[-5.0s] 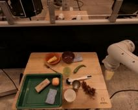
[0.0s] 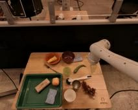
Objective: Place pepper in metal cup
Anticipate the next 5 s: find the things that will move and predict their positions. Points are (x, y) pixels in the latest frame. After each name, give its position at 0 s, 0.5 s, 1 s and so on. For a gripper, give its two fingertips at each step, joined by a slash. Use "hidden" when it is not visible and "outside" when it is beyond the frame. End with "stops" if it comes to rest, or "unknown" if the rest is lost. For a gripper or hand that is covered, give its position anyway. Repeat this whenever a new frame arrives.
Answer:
robot's right gripper: (91, 71)/(85, 59) (90, 70)/(84, 58) (90, 69)/(84, 57) (89, 69)/(83, 57) (88, 69)/(82, 57) (84, 70)/(76, 61) (83, 72)/(75, 63) (82, 72)/(76, 65) (79, 70)/(78, 68) (81, 67)/(80, 66) (81, 66)/(80, 65)

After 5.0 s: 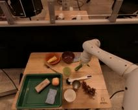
green chili pepper: (81, 67) (80, 68) (80, 70) (79, 71) (78, 73) (77, 74) (76, 76) (76, 77) (75, 78) (74, 80) (73, 81)
robot's right gripper: (81, 66)/(80, 65) (80, 67)/(79, 66) (80, 67)/(79, 66) (78, 69)/(77, 68) (77, 71)/(76, 70) (76, 72)/(75, 71) (75, 74)/(74, 73) (74, 77)/(73, 76) (74, 78)/(73, 77) (74, 78)/(73, 77) (74, 79)/(73, 78)

